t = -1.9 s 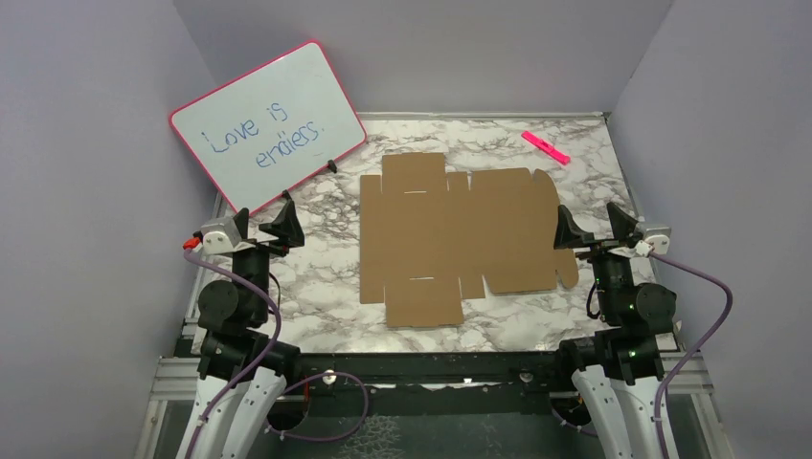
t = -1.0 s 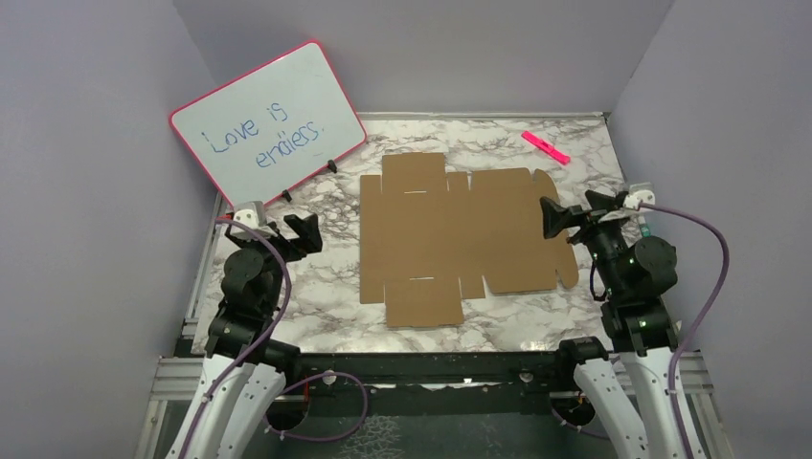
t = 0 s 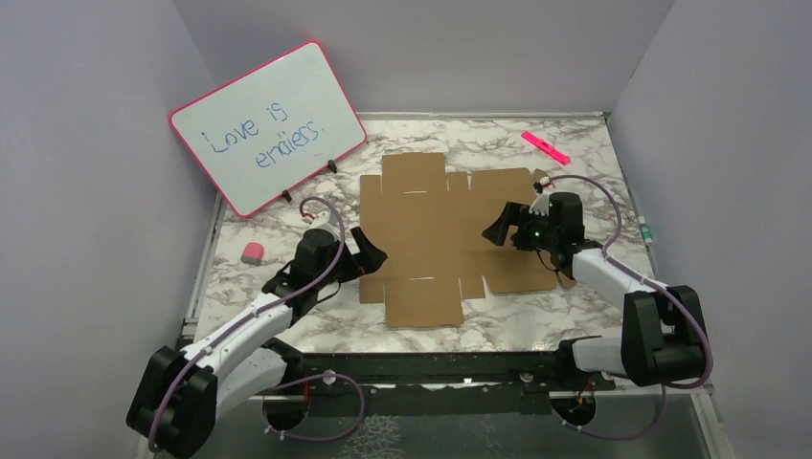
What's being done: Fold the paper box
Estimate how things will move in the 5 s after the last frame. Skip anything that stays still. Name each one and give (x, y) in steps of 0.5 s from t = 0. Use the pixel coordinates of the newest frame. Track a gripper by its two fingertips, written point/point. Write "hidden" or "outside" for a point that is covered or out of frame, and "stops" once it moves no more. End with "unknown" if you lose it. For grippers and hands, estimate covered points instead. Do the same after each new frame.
robot's left gripper: (357, 262)/(384, 253) (366, 258)/(393, 248) (369, 234)/(399, 224) (385, 200)/(415, 194) (355, 250)/(383, 237) (357, 282)/(372, 268) (373, 270)/(373, 270) (361, 225)/(361, 225) (374, 193)/(374, 193) (368, 184)/(374, 184) (352, 206)/(372, 203)
robot's right gripper: (485, 232)/(511, 236) (485, 245)/(510, 252) (485, 259)/(508, 269) (483, 260)/(505, 269) (485, 255)/(510, 262) (484, 256)/(509, 263) (485, 257)/(510, 263) (486, 254)/(511, 259) (484, 245)/(508, 247) (478, 243)/(501, 246) (465, 208)/(487, 212)

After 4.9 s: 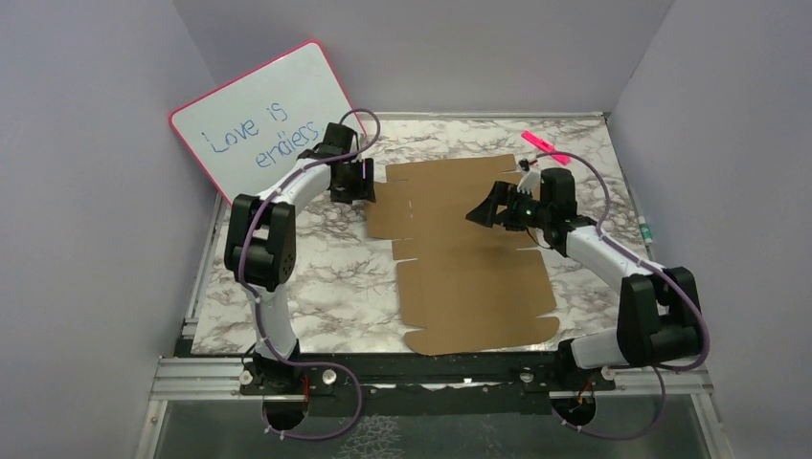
brown cardboard box blank: (466, 251) (465, 251) (460, 253) (434, 263) stops
robot's left gripper: (353, 201)/(373, 199) (364, 221)/(377, 217) (373, 212)/(373, 212) (361, 207)/(361, 207) (377, 204)/(377, 204) (386, 208)/(389, 210) (359, 189)/(376, 194) (373, 203)/(402, 206) (402, 213)/(426, 214) (409, 216)/(432, 216) (412, 215)/(435, 214)
robot's right gripper: (468, 216)/(490, 219) (456, 195)/(477, 202) (443, 207)/(463, 213) (418, 218)/(438, 225) (415, 216)/(436, 224) (414, 216)/(435, 224) (424, 209)/(451, 211) (496, 187)/(524, 195) (519, 204)/(541, 217) (515, 213)/(528, 221) (519, 216)/(521, 217)

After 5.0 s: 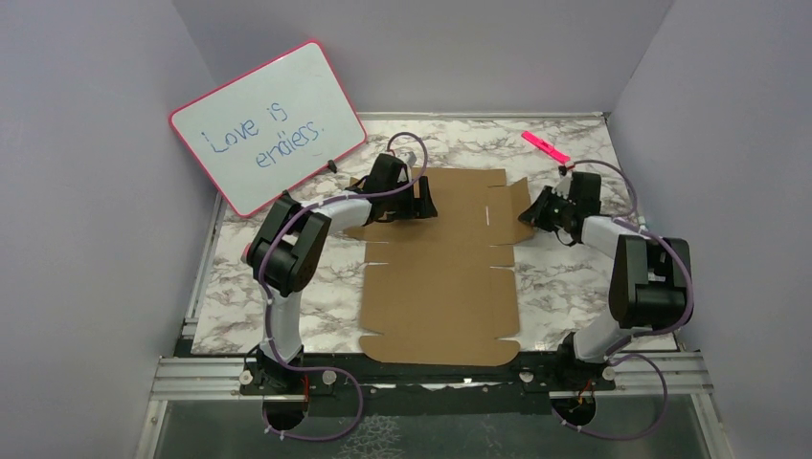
robot's left gripper: (412, 215)/(435, 214) (413, 215)/(435, 214) (414, 215)/(436, 213) (414, 217)/(436, 215) (403, 214)/(427, 211) (356, 240)/(383, 233) (354, 261)/(380, 252) (362, 262)/(386, 252) (366, 258)/(387, 249) (379, 250)/(398, 244) (386, 258)/(409, 254)
robot's right gripper: (520, 217)/(521, 218) (515, 213)/(517, 213) (500, 207)/(501, 207) (486, 210)/(491, 208) (475, 202)/(504, 194) (443, 236)/(476, 226) (421, 255)/(450, 249) (417, 264)/(443, 260) (413, 262)/(438, 259) stops

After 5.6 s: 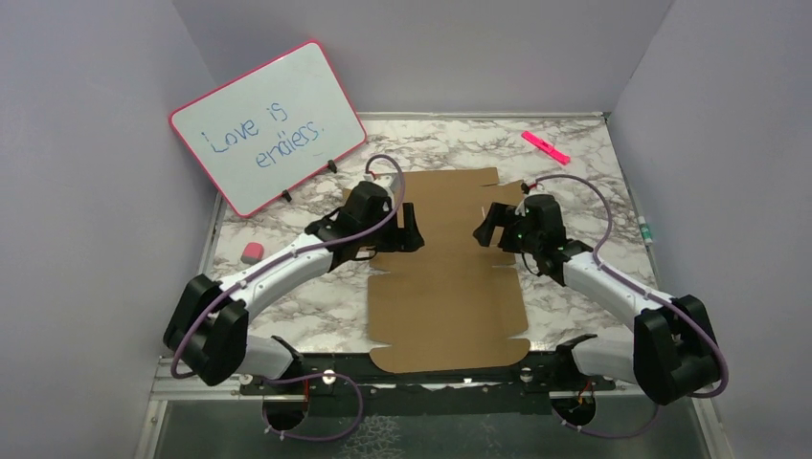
robot's left gripper: (396, 241)/(422, 241) (409, 251)/(435, 253) (410, 254)/(435, 256) (413, 253)/(438, 255) (415, 252)/(440, 253) (402, 228)/(428, 228) (370, 178)/(394, 171) (370, 177)/(393, 171) (369, 176)/(392, 170) (374, 172)/(396, 164) (377, 168)/(399, 160)
robot's right gripper: (475, 233)/(505, 237) (496, 240)/(525, 251) (486, 247)/(513, 256) (479, 242)/(503, 247) (465, 252)/(487, 255) (469, 222)/(495, 223) (453, 196)/(477, 198) (435, 200)/(457, 202) (425, 206)/(447, 207) (419, 207)/(441, 207) (417, 207)/(438, 207)

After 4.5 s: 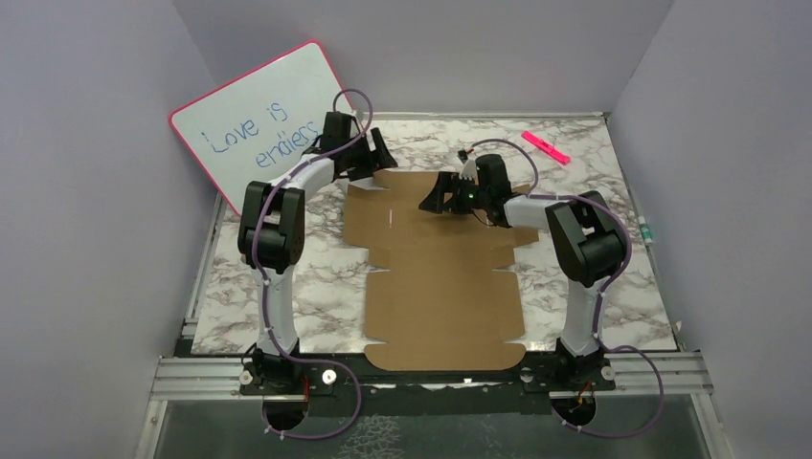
robot's left gripper: (374, 173)/(395, 164) (378, 168)/(400, 159) (361, 182)/(384, 172) (369, 179)/(390, 169) (370, 178)/(390, 167) (389, 178)/(408, 168) (383, 177)/(405, 169) (388, 170)/(413, 166) (407, 201)/(432, 200) stops
robot's right gripper: (419, 207)/(441, 207) (417, 207)/(438, 207) (417, 207)/(438, 207) (417, 207)/(438, 207) (417, 207)/(438, 207) (416, 208)/(437, 208) (419, 208)/(441, 208) (467, 169)/(491, 174) (484, 165)/(508, 174) (481, 170)/(504, 179) (474, 173)/(497, 180)

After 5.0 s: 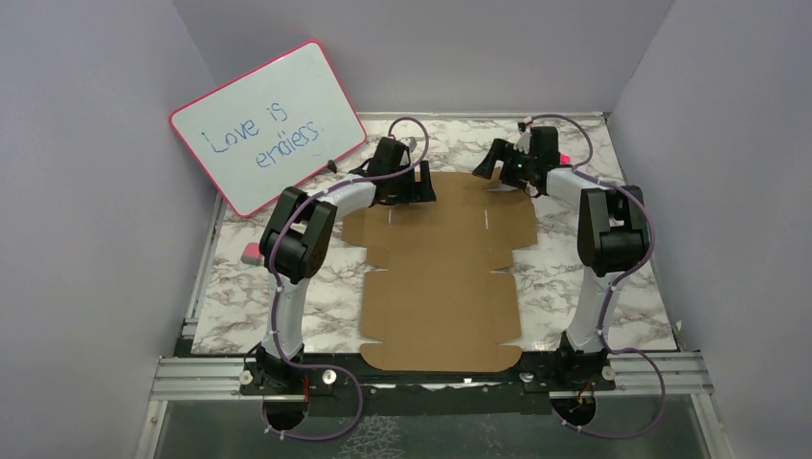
robot's left gripper: (410, 200)/(434, 198) (411, 199)/(435, 198) (396, 190)/(421, 187) (357, 176)/(380, 169) (367, 173)/(382, 168) (378, 172)/(379, 172) (377, 172)/(377, 172) (390, 159)/(391, 159) (399, 156)/(399, 156) (398, 156)/(400, 156) (387, 139)/(398, 144)
robot's right gripper: (473, 173)/(496, 180) (459, 177)/(485, 180) (469, 175)/(498, 176) (477, 191)/(507, 191) (471, 191)/(500, 191) (460, 186)/(487, 183) (451, 168)/(470, 151) (448, 161)/(461, 138) (446, 173)/(452, 154) (447, 167)/(448, 165) (450, 162)/(450, 161)

